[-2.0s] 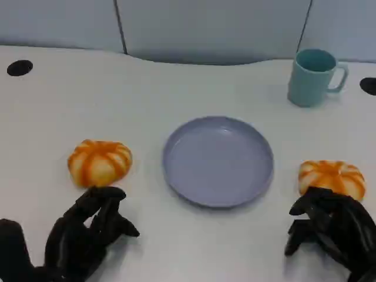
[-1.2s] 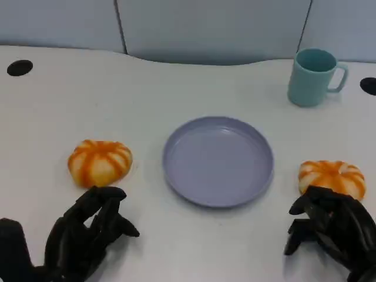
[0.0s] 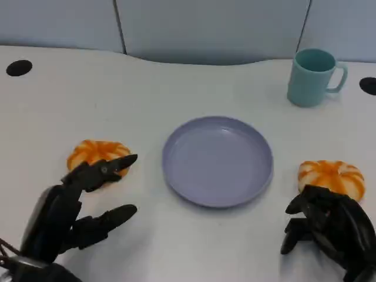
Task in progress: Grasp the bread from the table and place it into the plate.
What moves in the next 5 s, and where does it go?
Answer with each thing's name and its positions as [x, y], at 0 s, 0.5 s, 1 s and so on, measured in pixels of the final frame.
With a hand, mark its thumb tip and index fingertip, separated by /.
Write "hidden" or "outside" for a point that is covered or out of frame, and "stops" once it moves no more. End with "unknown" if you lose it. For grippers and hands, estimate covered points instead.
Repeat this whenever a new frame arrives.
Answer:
orange striped bread roll: [100, 163] [100, 163] [100, 163] [100, 163] [100, 163] [100, 163] [100, 163] [100, 162] [99, 161] [100, 162] [104, 156]
left robot hand: [135, 209]/[136, 157] [122, 204]/[133, 129] [114, 199]/[123, 132] [107, 194]/[113, 135] [102, 190]/[106, 142] [105, 189]/[109, 147] [106, 187]/[110, 150] [106, 179]/[114, 149] [107, 176]/[114, 149] [108, 178]/[115, 150] [111, 172]/[117, 145]
right robot hand: [284, 252]/[287, 211] [281, 252]/[284, 211] [282, 254]/[285, 213] [283, 255]/[287, 215] [284, 256]/[288, 215] [286, 259]/[291, 217] [289, 264]/[294, 223] [291, 269]/[297, 227] stops

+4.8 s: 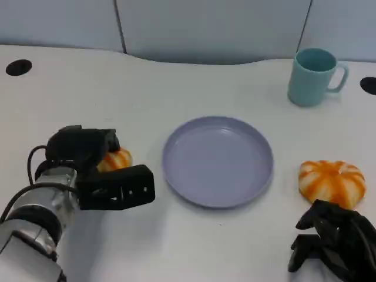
orange striped bread roll: [102, 163] [107, 145] [115, 133] [188, 118] [210, 133] [213, 149] [215, 161] [217, 170] stops
left robot hand: [109, 179]/[116, 150] [113, 162]/[118, 137] [118, 152]/[125, 126] [184, 139]/[198, 110] [202, 153]/[220, 126] [206, 169]/[225, 145] [208, 171]/[233, 139] [212, 167]/[239, 130] [218, 142]/[231, 91] [186, 146]/[197, 95] [170, 164]/[165, 120]
right robot hand: [291, 270]/[298, 227] [289, 267]/[295, 224] [289, 267]/[294, 225] [286, 266]/[291, 223] [284, 266]/[290, 224] [282, 266]/[288, 224] [281, 265]/[287, 223] [281, 264]/[287, 223] stops

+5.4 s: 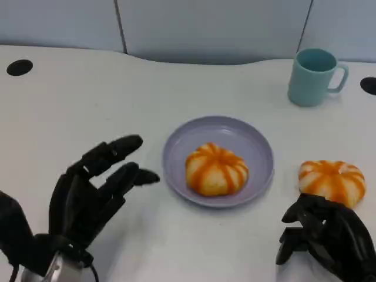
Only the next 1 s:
left robot hand: [157, 179]/[140, 140] [145, 212]/[130, 173] [136, 230]/[119, 194]

